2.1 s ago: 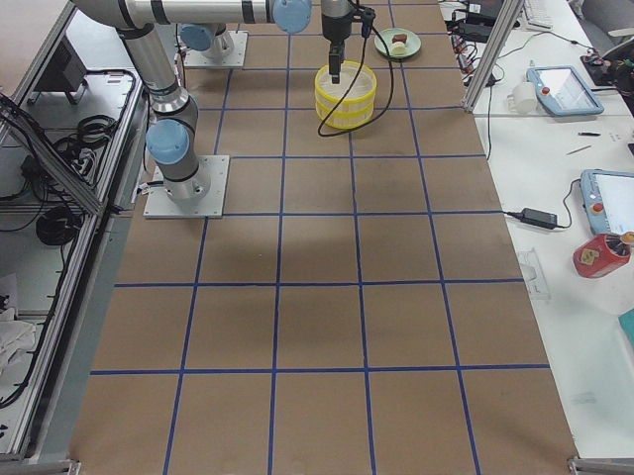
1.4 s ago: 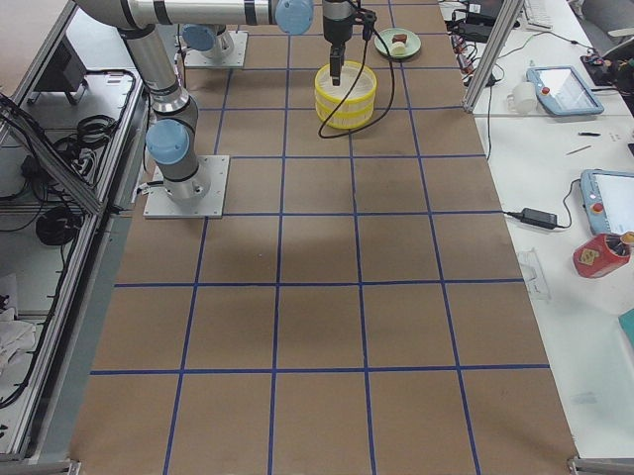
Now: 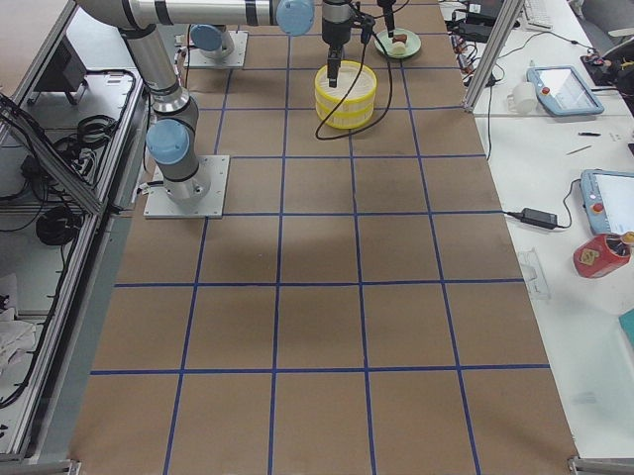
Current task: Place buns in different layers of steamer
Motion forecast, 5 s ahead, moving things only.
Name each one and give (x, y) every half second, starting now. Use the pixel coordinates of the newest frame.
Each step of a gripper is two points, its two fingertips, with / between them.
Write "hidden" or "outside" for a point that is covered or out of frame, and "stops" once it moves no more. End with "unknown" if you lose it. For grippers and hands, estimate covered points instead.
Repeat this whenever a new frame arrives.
white bun: (398, 47) (398, 47) (398, 47) (398, 47) (398, 47) (398, 47) (398, 44) (395, 38) (388, 26) hidden hidden
robot's left gripper: (386, 29)/(389, 40) (392, 36)/(395, 46) (394, 42)/(397, 51) (394, 44)/(396, 53) (394, 46)/(396, 53) (394, 48)/(396, 54) (394, 52)/(394, 53) (393, 40)/(393, 41) (386, 24)/(386, 25) (379, 28)/(379, 29) (369, 37)/(369, 38)
robot's right gripper: (337, 70)/(333, 88) (336, 70)/(332, 87) (333, 70)/(329, 88) (338, 71)/(332, 88) (342, 78)/(340, 94) (342, 95)/(344, 108) (345, 100)/(346, 112) (344, 100)/(344, 109) (344, 104)/(344, 106) (346, 96)/(346, 97) (346, 98)/(346, 100)

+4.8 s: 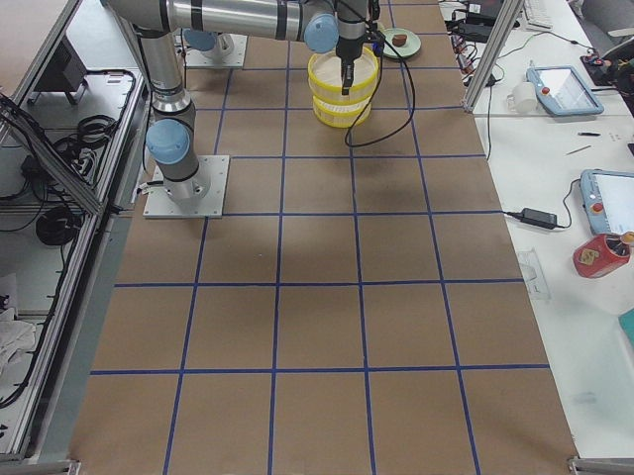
yellow steamer layer with white liner: (343, 76) (341, 81) (340, 86) (339, 90) (340, 89) (344, 85) (346, 82) (348, 81) (348, 80) (346, 83) (344, 85)
robot's left gripper: (373, 31)/(373, 32) (361, 51)/(361, 52) (345, 76)/(345, 76) (343, 87)/(343, 89) (342, 79)/(346, 89) (345, 72)/(349, 84) (364, 45)/(369, 56) (376, 26)/(379, 36) (383, 25)/(387, 35) (387, 31)/(392, 41) (391, 36)/(396, 45)
robot's right gripper: (345, 94)/(345, 95) (345, 107)/(345, 109) (341, 111)/(341, 112) (340, 111)/(340, 112) (340, 111)/(340, 112) (343, 108)/(343, 109) (347, 104)/(347, 105) (352, 97)/(352, 98) (348, 98)/(348, 100) (344, 102)/(344, 103) (343, 103)/(343, 104)

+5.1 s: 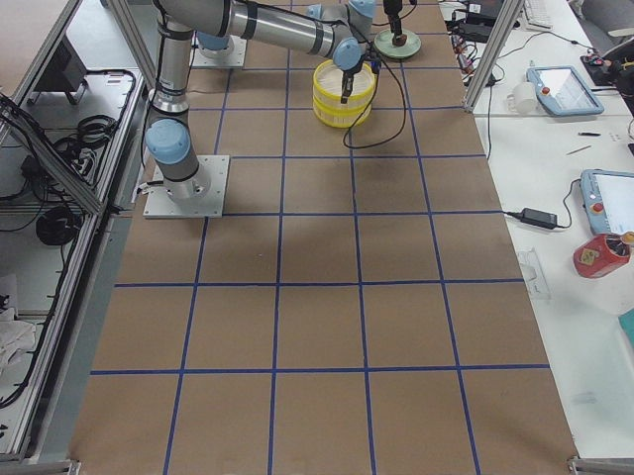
brown bun: (399, 39) (399, 37) (399, 36) (397, 33) (394, 31) hidden hidden (350, 75) (344, 79) (338, 82) (337, 82)
robot's left gripper: (392, 37)/(396, 46) (393, 43)/(397, 50) (396, 46)/(397, 48) (393, 40)/(394, 41) (389, 38)/(390, 39) (381, 46)/(382, 47) (364, 66)/(365, 67) (345, 81)/(345, 82) (334, 79)/(337, 85) (334, 65)/(338, 75) (349, 40)/(352, 49)
robot's right gripper: (343, 103)/(343, 104) (342, 103)/(342, 104) (341, 104)/(341, 105) (341, 104)/(341, 106) (342, 95)/(342, 108) (354, 85)/(353, 102) (354, 78)/(351, 97) (342, 64)/(338, 83) (345, 60)/(341, 79) stops

